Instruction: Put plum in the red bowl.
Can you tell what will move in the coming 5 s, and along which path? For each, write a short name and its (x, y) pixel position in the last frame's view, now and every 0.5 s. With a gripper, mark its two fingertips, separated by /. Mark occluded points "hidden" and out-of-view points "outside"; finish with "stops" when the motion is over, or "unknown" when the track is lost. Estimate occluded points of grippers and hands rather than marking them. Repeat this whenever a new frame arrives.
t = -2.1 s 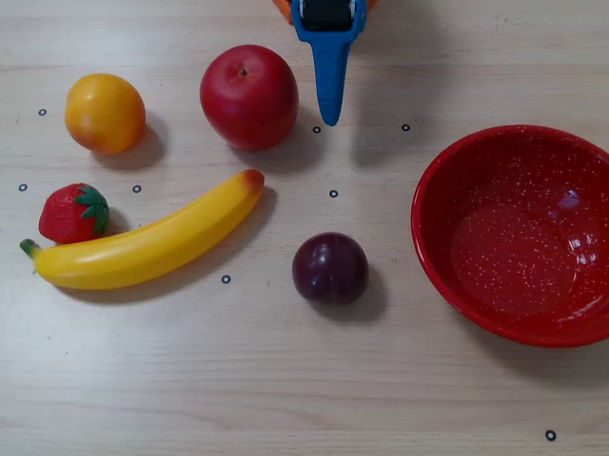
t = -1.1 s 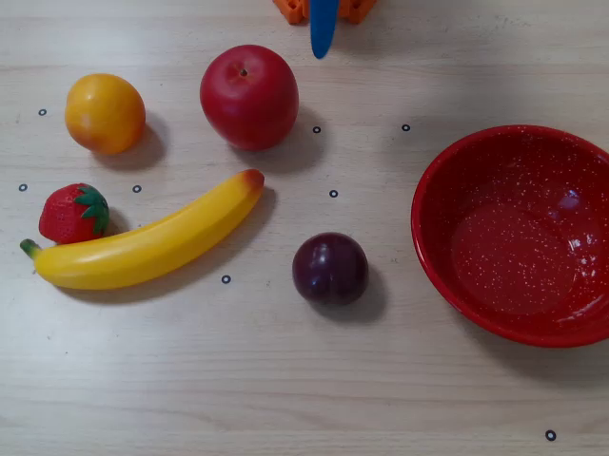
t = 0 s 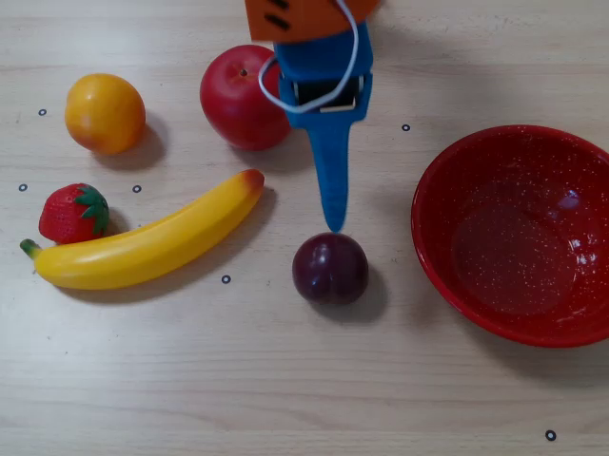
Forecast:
blue robot gripper: (336, 230)/(331, 196) (341, 296)/(333, 231) (353, 343)/(339, 254) (374, 359)/(351, 258) (380, 369)/(354, 260) (377, 370)/(352, 258) (359, 371)/(340, 254) (332, 373)/(322, 250) (339, 371)/(326, 246) (343, 354)/(330, 242) (339, 326)/(329, 239)

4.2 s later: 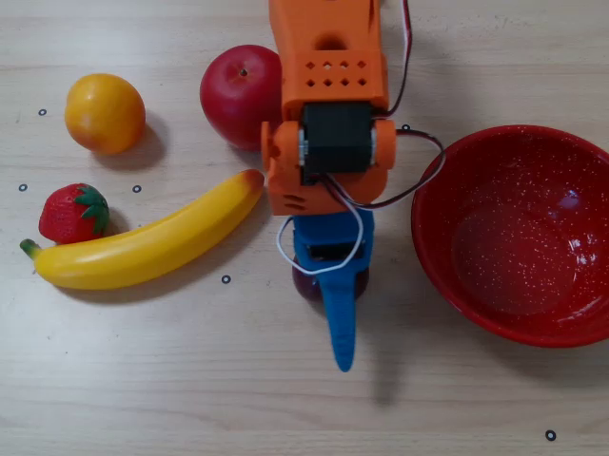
dark purple plum: (330, 269) (331, 264) (331, 258) (345, 203) (362, 134) (462, 122) (552, 175) (556, 249) (561, 272) stops
blue robot gripper: (345, 370)/(330, 244) (342, 342)/(330, 241) (338, 314)/(329, 237) (353, 257)/(340, 189) (374, 192)/(353, 130) (495, 170)/(437, 127) (605, 212)/(513, 177) (603, 275)/(504, 228) (591, 257)/(480, 211) (485, 177)/(420, 144) (355, 121)/(350, 107)

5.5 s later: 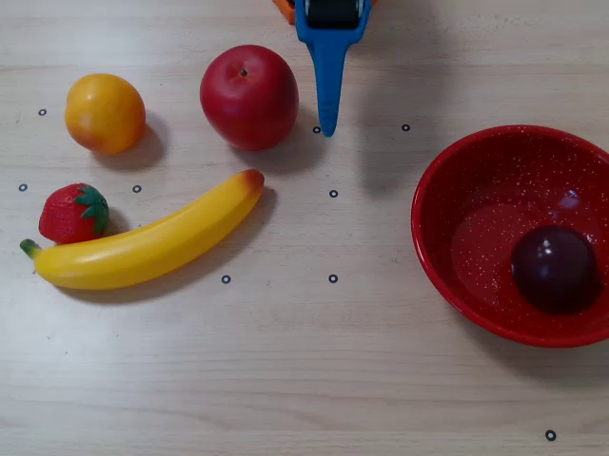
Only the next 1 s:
blue robot gripper: (328, 135)/(328, 128) (334, 130)/(334, 123) (340, 124)/(339, 119)

